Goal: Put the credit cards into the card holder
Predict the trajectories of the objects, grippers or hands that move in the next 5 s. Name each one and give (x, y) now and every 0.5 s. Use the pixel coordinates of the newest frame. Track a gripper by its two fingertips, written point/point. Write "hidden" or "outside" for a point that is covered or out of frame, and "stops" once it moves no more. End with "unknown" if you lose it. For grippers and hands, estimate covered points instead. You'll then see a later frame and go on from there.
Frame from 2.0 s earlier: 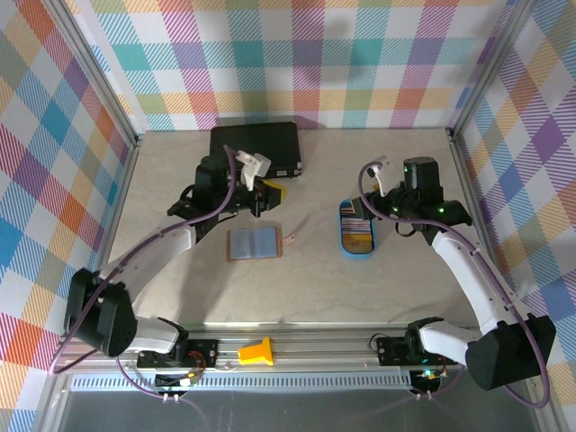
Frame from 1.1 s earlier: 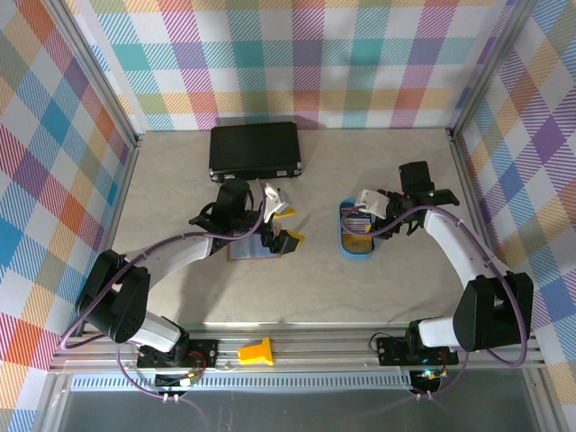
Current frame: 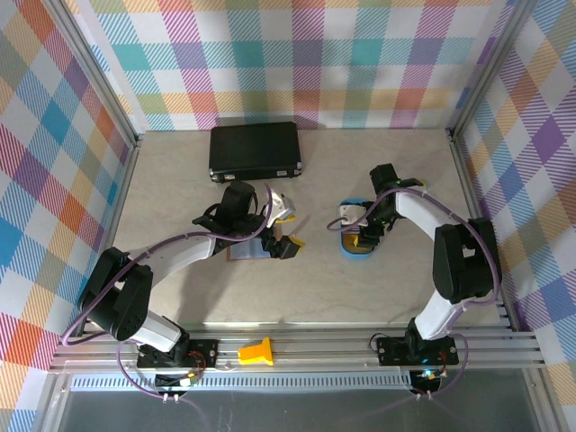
gold credit card: (357, 242) (357, 242) (357, 242) (357, 241) (358, 234) (358, 211) (360, 181) (347, 174) (317, 180) (304, 181) (303, 179)
robot's left gripper: (295, 219)/(304, 245) (294, 220)/(303, 247) (294, 220)/(303, 246) (294, 221)/(303, 246) (295, 222)/(304, 248) (295, 222)/(304, 249) (288, 212)/(302, 237) (298, 189)/(312, 197) (289, 193)/(297, 183) (292, 188)/(297, 177) (298, 176)/(298, 176)
robot's right gripper: (358, 243)/(355, 223) (358, 246)/(353, 229) (356, 236)/(355, 232) (357, 233)/(357, 232) (360, 233)/(360, 233) (357, 215)/(357, 215) (367, 177)/(367, 177) (359, 163)/(359, 163) (315, 182)/(315, 182) (313, 177)/(313, 177) (312, 171)/(313, 176)

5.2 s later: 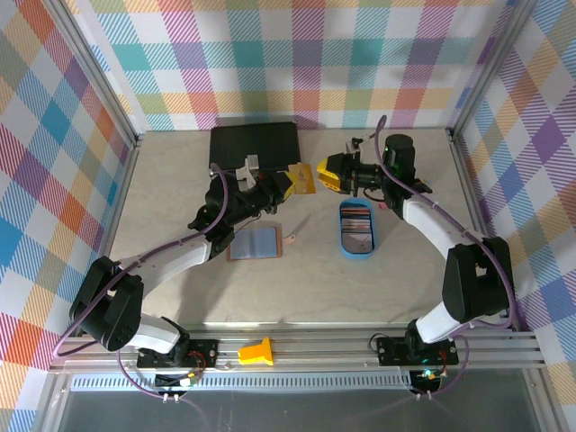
gold credit card: (301, 178) (303, 179) (303, 185) (303, 194) (284, 222) (271, 226) (258, 236) (250, 240) (248, 241) (253, 237) (260, 233)
robot's left gripper: (297, 178)/(297, 178) (298, 180)/(299, 180) (298, 180)/(298, 180) (265, 195)/(274, 177) (223, 236)/(239, 221) (215, 247)/(231, 227) (212, 254)/(226, 236) (210, 255)/(225, 237) (209, 257)/(223, 240) (214, 247)/(224, 234) (225, 249)/(234, 239)
robot's right gripper: (318, 168)/(319, 176) (316, 182)/(317, 187) (313, 184)/(313, 185) (313, 189)/(313, 189) (294, 224)/(294, 224) (279, 228)/(279, 228) (265, 238)/(265, 238) (256, 243)/(256, 243) (252, 242)/(252, 242) (263, 239)/(263, 239) (266, 236)/(266, 236)

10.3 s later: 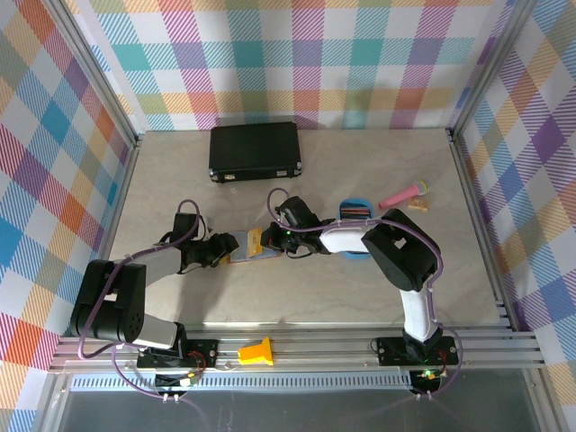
gold credit card: (255, 242) (254, 243) (252, 244) (249, 245) (249, 245) (249, 245) (249, 245) (249, 245) (247, 245) (242, 246) (240, 245)
robot's right gripper: (262, 244)/(262, 244) (261, 245)/(261, 245) (260, 246)/(260, 246) (257, 246)/(257, 246) (256, 246)/(263, 247) (252, 232)/(262, 231) (255, 243)/(265, 242) (252, 243)/(261, 242) (249, 244)/(258, 243) (246, 247)/(254, 246) (245, 247)/(251, 246)

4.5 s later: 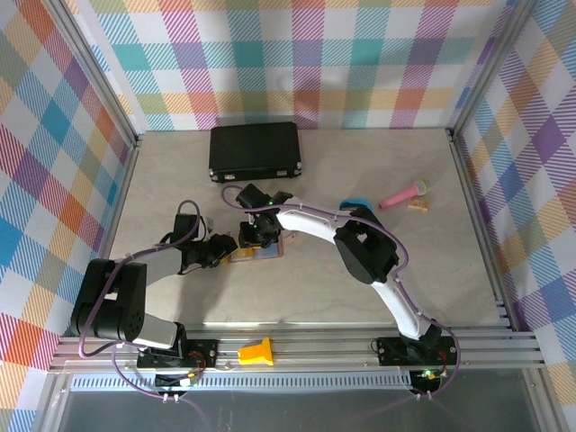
gold credit card: (242, 246) (240, 245) (240, 246) (240, 246) (240, 246) (239, 246) (237, 246) stops
robot's right gripper: (246, 247)/(254, 246) (245, 247)/(251, 246) (261, 240)/(272, 239) (263, 236)/(275, 234) (260, 237)/(272, 236) (254, 244)/(265, 242) (242, 244)/(252, 244) stops

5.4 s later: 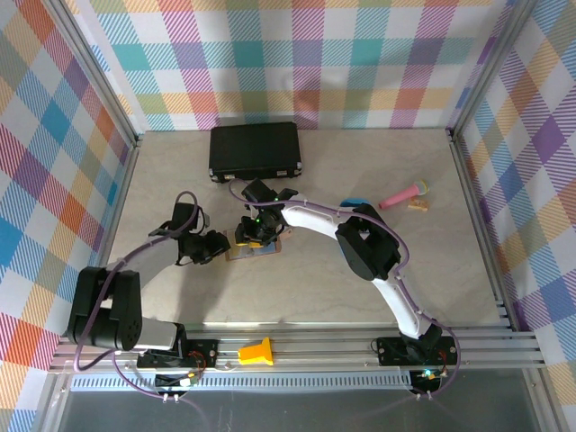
robot's left gripper: (221, 251)/(228, 248) (239, 257)/(239, 257) (241, 253)/(242, 253) (240, 254)/(240, 254) (239, 254)/(239, 254) (236, 254)/(236, 254) (219, 251)/(219, 251) (218, 254)/(219, 253) (231, 235)/(233, 235) (256, 210)/(270, 212) (286, 200)/(298, 211)
robot's right gripper: (240, 244)/(251, 245) (240, 244)/(250, 245) (240, 243)/(250, 244) (252, 236)/(263, 237) (249, 231)/(259, 232) (240, 232)/(250, 233) (223, 234)/(232, 235) (223, 234)/(231, 235) (280, 185)/(290, 182) (342, 192)/(354, 185) (351, 210)/(358, 193)

